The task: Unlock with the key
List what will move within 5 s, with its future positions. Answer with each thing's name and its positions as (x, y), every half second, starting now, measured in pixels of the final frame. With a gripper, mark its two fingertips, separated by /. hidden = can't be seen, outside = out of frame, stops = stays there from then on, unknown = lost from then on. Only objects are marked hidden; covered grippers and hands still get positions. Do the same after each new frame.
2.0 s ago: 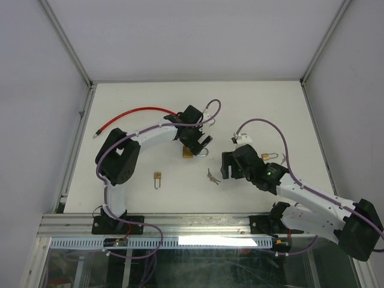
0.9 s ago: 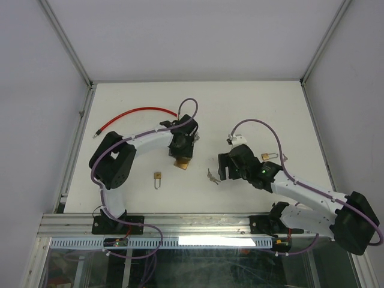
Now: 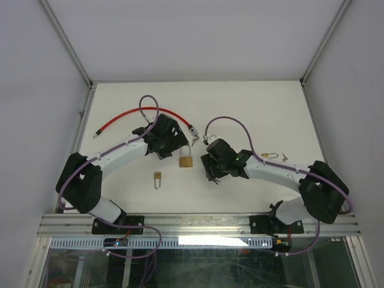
bunch of silver keys: (212, 177) (212, 177) (212, 177) (210, 174) (201, 167) (194, 159) (190, 154) (188, 152) (190, 149) (192, 148) (193, 148)
robot's left gripper: (171, 154)/(187, 144) (159, 151)/(175, 140) (161, 152)/(176, 143) (172, 156)/(183, 145) (178, 158)/(187, 147) (184, 157)/(190, 150) (187, 151)/(188, 150) (186, 145)/(187, 145) (190, 141)/(191, 141) (192, 139)/(192, 139) (193, 138)/(193, 138)
robot's right gripper: (207, 176)/(218, 171) (206, 177)/(214, 173) (210, 176)/(212, 176) (209, 172)/(209, 172) (200, 164)/(200, 164) (193, 161)/(193, 161) (191, 161)/(191, 161) (187, 160)/(192, 158) (193, 152)/(198, 148) (191, 151)/(194, 147) (190, 149)/(192, 147)

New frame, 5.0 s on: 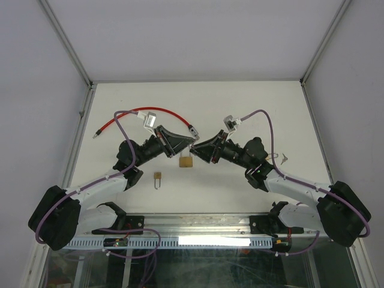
bunch of silver keys: (193, 148) (193, 152) (192, 152) (192, 152) (191, 153) (190, 154) (189, 154) (192, 162) (199, 161) (205, 161) (210, 160)
robot's left gripper: (193, 138)/(193, 138) (193, 139)/(193, 140) (192, 140)/(192, 140) (192, 139)/(192, 140) (191, 141)/(191, 141) (190, 141)/(190, 141) (190, 141)/(190, 141) (178, 138)/(185, 137) (168, 146)/(185, 140) (171, 156)/(191, 151) (175, 161)/(194, 159)
robot's right gripper: (190, 149)/(192, 147) (191, 148)/(191, 148) (190, 151)/(190, 150) (190, 151)/(190, 150) (189, 152)/(190, 151) (188, 153)/(189, 152) (188, 153)/(188, 153) (191, 159)/(191, 159) (198, 158)/(198, 158) (205, 158)/(205, 158) (210, 157)/(210, 157)

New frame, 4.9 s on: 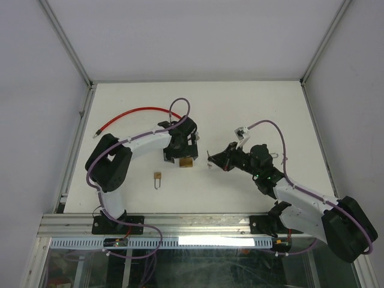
large brass padlock: (186, 157) (186, 157) (185, 157) (185, 154) (186, 148) (187, 149) (188, 149) (188, 149) (188, 148) (189, 146) (190, 143)
bunch of silver keys: (209, 160) (210, 161) (210, 162) (203, 167) (197, 170) (196, 169) (195, 168) (194, 167) (193, 165) (193, 162) (195, 158)
robot's left gripper: (174, 161)/(193, 159) (176, 162)/(194, 161) (180, 162)/(192, 161) (180, 159)/(191, 155) (184, 153)/(194, 148) (185, 155)/(195, 150) (186, 155)/(196, 149) (186, 154)/(196, 149) (186, 153)/(196, 148) (188, 154)/(197, 148) (189, 150)/(198, 144)
robot's right gripper: (209, 157)/(209, 157) (211, 157)/(211, 157) (210, 159)/(210, 159) (200, 164)/(200, 164) (197, 168)/(197, 168) (194, 166)/(194, 166) (194, 164)/(194, 164) (193, 163)/(193, 163) (193, 160)/(193, 160) (193, 157)/(193, 157) (195, 153)/(195, 153)

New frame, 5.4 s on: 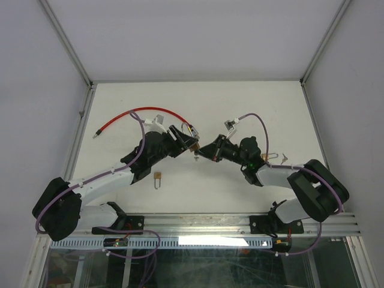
large brass padlock: (191, 140) (189, 138) (191, 143) (193, 149) (196, 153) (199, 154) (199, 154) (202, 155) (198, 154) (192, 158) (196, 167)
bunch of silver keys: (196, 155) (195, 155) (193, 159) (191, 164) (192, 167) (194, 168) (193, 166) (195, 169) (196, 168) (192, 169) (194, 179)
robot's left gripper: (191, 145)/(197, 140) (190, 144)/(195, 140) (185, 144)/(192, 141) (184, 148)/(193, 151) (192, 154)/(201, 158) (196, 152)/(204, 157) (195, 152)/(205, 157) (186, 148)/(200, 149) (178, 146)/(193, 146) (173, 152)/(189, 150) (182, 159)/(199, 159)
robot's right gripper: (195, 150)/(195, 150) (193, 150)/(193, 150) (196, 148)/(197, 149) (199, 138)/(205, 137) (193, 137)/(199, 136) (195, 135)/(195, 135) (197, 137)/(197, 137) (202, 139)/(202, 139) (196, 141)/(196, 141) (189, 143)/(189, 143) (199, 153)/(200, 153)

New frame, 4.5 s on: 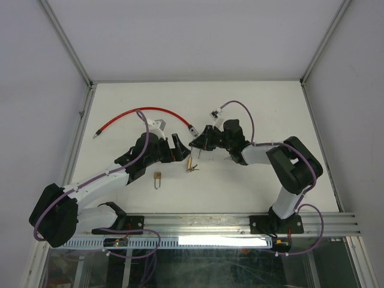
large brass padlock: (192, 158) (197, 168) (199, 167) (201, 167) (199, 166) (182, 154) (162, 142) hidden (155, 139) stops
bunch of silver keys: (192, 169) (194, 179) (195, 179) (196, 179) (195, 179) (181, 168) (166, 155) hidden hidden hidden hidden
small brass padlock: (157, 179) (157, 179) (157, 179) (157, 179) (157, 179) (157, 179) (157, 179) (157, 179) (157, 179) (167, 173) (182, 163)
robot's left gripper: (173, 152)/(190, 151) (183, 159)/(200, 159) (182, 164)/(202, 165) (184, 167)/(203, 170) (187, 168)/(201, 170) (174, 157)/(186, 157) (147, 144)/(160, 139) (144, 154)/(162, 146) (146, 177)/(166, 172) (159, 177)/(165, 175) (187, 157)/(193, 158)
robot's right gripper: (190, 144)/(190, 144) (199, 154)/(200, 154) (199, 152)/(201, 153) (202, 149)/(213, 149) (217, 143)/(233, 143) (222, 145)/(239, 145) (223, 147)/(240, 147) (222, 148)/(240, 148) (222, 150)/(239, 150) (222, 151)/(239, 151) (223, 153)/(240, 152)

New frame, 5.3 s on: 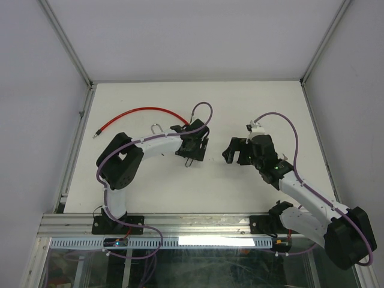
robot's left gripper: (185, 156)/(199, 159) (173, 160)/(189, 164) (161, 152)/(177, 149) (178, 149)/(194, 148) (190, 147)/(205, 148) (197, 153)/(208, 156) (193, 160)/(205, 164) (182, 149)/(198, 150) (183, 148)/(199, 149) (184, 148)/(199, 148) (187, 152)/(200, 152)
robot's right gripper: (223, 153)/(241, 153) (224, 155)/(241, 155) (226, 149)/(244, 150) (224, 149)/(240, 150) (227, 151)/(244, 153) (229, 153)/(246, 155) (228, 154)/(244, 155) (225, 154)/(236, 154) (230, 159)/(231, 159) (228, 159)/(228, 159) (228, 158)/(228, 158)

